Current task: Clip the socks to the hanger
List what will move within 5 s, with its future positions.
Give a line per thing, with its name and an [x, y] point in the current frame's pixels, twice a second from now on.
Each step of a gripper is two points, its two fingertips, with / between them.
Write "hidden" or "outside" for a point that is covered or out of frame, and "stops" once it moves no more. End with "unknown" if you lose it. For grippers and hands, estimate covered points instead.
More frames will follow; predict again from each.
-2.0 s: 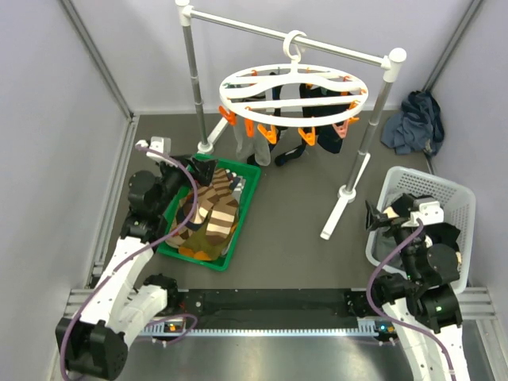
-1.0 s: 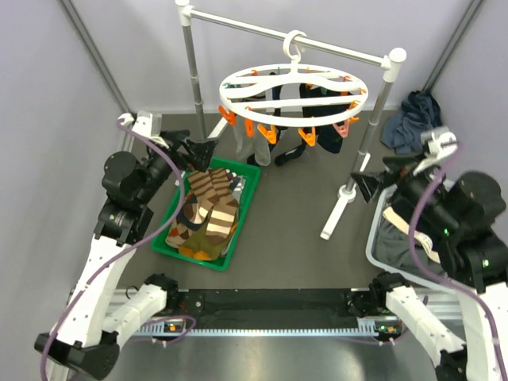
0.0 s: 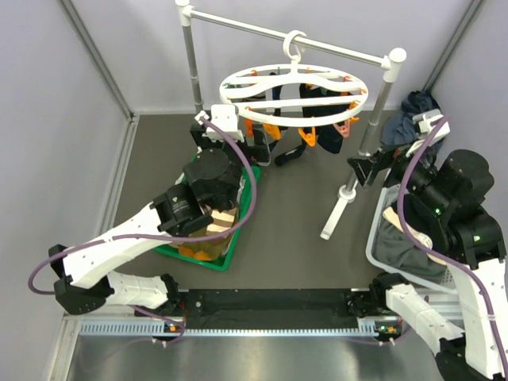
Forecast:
white round clip hanger: [294, 95] [288, 93] [286, 92] [287, 94] [288, 94] [283, 94] [277, 92] stops
robot's left gripper: [223, 127]/[260, 127] [193, 109]/[226, 101] [181, 99]/[212, 91] [180, 90]/[210, 82] [182, 91]/[212, 84] [179, 100]/[210, 94] [173, 149]/[204, 147] [188, 190]/[214, 185] [190, 184]/[211, 178] [204, 193]/[208, 191] [213, 211]/[213, 211]
robot's right gripper: [348, 156]/[378, 146] [341, 154]/[368, 139] [332, 146]/[356, 131] [327, 138]/[344, 125] [334, 126]/[347, 118] [337, 124]/[342, 121] [313, 139]/[318, 136] [303, 145]/[308, 143] stops

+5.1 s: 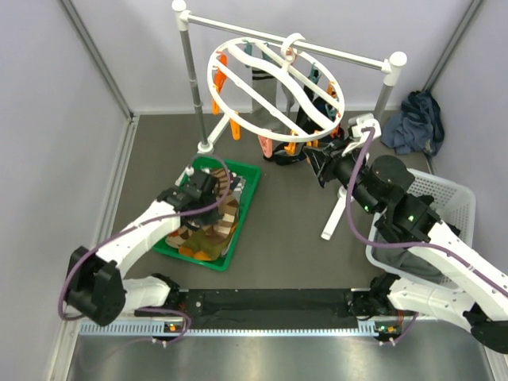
brown striped sock: [200, 198] [203, 205] [206, 212] [210, 218] [212, 214] [222, 199] [254, 194] [280, 203] [284, 201] stops
robot's left gripper: [216, 222]/[216, 222] [206, 214]/[223, 212] [210, 203]/[219, 203] [217, 206]/[217, 206] [215, 191]/[215, 191] [223, 169]/[223, 169] [262, 181]/[262, 181] [286, 181]/[286, 181] [288, 178]/[288, 178] [287, 176]/[287, 176] [286, 171]/[286, 171]
robot's right gripper: [306, 147]/[311, 145] [306, 148]/[311, 146] [307, 148]/[312, 146] [306, 148]/[311, 146] [306, 148]/[311, 146] [303, 149]/[309, 147] [297, 152]/[301, 150] [291, 155]/[295, 153] [288, 155]/[293, 152] stops

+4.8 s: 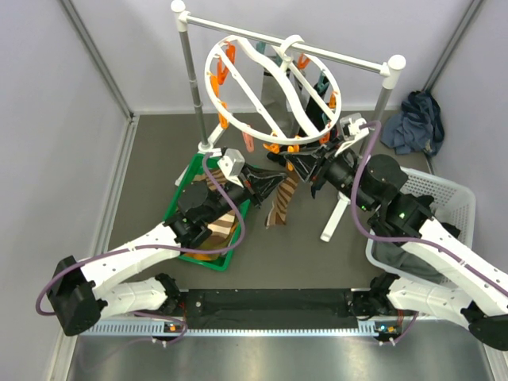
white round clip hanger: [273, 90] [273, 90] [273, 90] [276, 90] [277, 90] [279, 91] [282, 93] stops
brown striped sock: [283, 198] [285, 195] [284, 194] [284, 195] [299, 190] [310, 183] [323, 175] [333, 164] [329, 172] [328, 165] [329, 166]
robot's left gripper: [286, 174]/[286, 174] [286, 170]/[286, 170] [287, 168]/[287, 168] [288, 165]/[288, 165] [275, 152]/[292, 168] [265, 147]/[287, 167] [262, 133]/[288, 150] [252, 119]/[281, 129] [244, 114]/[273, 122] [250, 118]/[278, 128] [257, 123]/[284, 135]
robot's right gripper: [287, 154]/[291, 152] [284, 155]/[287, 153] [283, 154]/[287, 152] [282, 161]/[291, 156] [285, 163]/[300, 154] [304, 167]/[330, 151] [305, 153]/[329, 133] [309, 144]/[329, 128] [314, 145]/[333, 128] [309, 141]/[323, 126] [308, 136]/[319, 127]

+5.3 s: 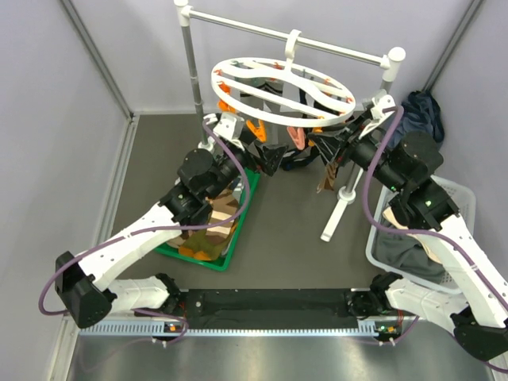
brown striped sock: [220, 206] [220, 206] [220, 206] [219, 205] [218, 203] [216, 202] [215, 200] [216, 204] [217, 209] [217, 217] [216, 217]
robot's left gripper: [262, 130]/[287, 144] [265, 155]/[288, 171] [224, 176]/[251, 180] [199, 184]/[218, 181] [210, 176]/[215, 175] [216, 177]/[216, 177] [208, 161]/[208, 161] [208, 175]/[208, 175] [211, 196]/[211, 196] [212, 219]/[219, 217] [214, 221]/[222, 220]
robot's right gripper: [311, 132]/[315, 129] [310, 140]/[312, 138] [315, 141]/[317, 140] [316, 141]/[319, 140] [317, 141]/[319, 140] [317, 142]/[320, 141] [321, 144]/[323, 142] stops

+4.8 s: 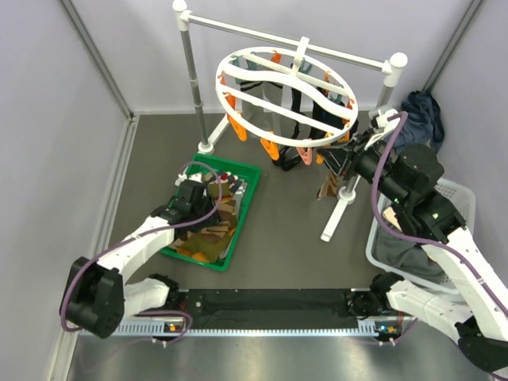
brown striped sock: [217, 217] [215, 217] [223, 204] [256, 180] [289, 195] [298, 196] [302, 192] [307, 187] [305, 189] [308, 189] [311, 186]
robot's left gripper: [212, 221]/[221, 219] [221, 221]/[221, 221] [214, 188]/[214, 188] [250, 161]/[250, 161] [296, 171]/[296, 171] [306, 173]/[306, 173] [306, 170]/[306, 170] [309, 163]/[309, 163] [311, 166]/[311, 166] [312, 163]/[312, 163] [313, 161]/[314, 162]

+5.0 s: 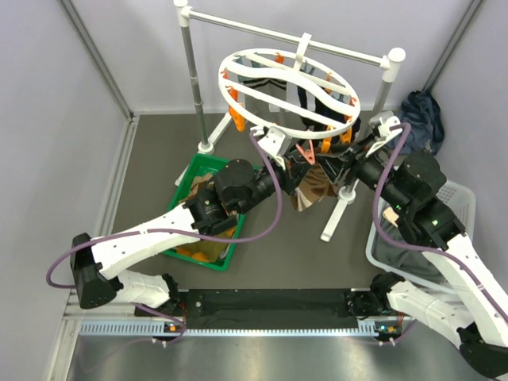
brown striped sock: [332, 173] [341, 171] [340, 168] [344, 167] stops
brown striped sock: [311, 186] [320, 183] [319, 180] [325, 182] [324, 183] [323, 182] [324, 182] [323, 182] [322, 181] [322, 181] [325, 183]
robot's left gripper: [313, 161]/[314, 162] [296, 160]/[313, 172] [277, 160]/[303, 178] [270, 164]/[296, 180] [276, 167]/[302, 184] [285, 166]/[310, 184] [299, 146]/[324, 163] [313, 140]/[334, 160] [322, 140]/[336, 154] [327, 143]/[332, 148] [336, 149]/[343, 153]
robot's right gripper: [316, 154]/[327, 147] [320, 163]/[342, 148] [319, 164]/[335, 143] [312, 152]/[328, 142] [323, 143]/[337, 137] [320, 142]/[332, 137] [322, 145]/[335, 139] [327, 144]/[341, 137] [327, 147]/[342, 139] [328, 149]/[344, 140] [334, 145]/[349, 140]

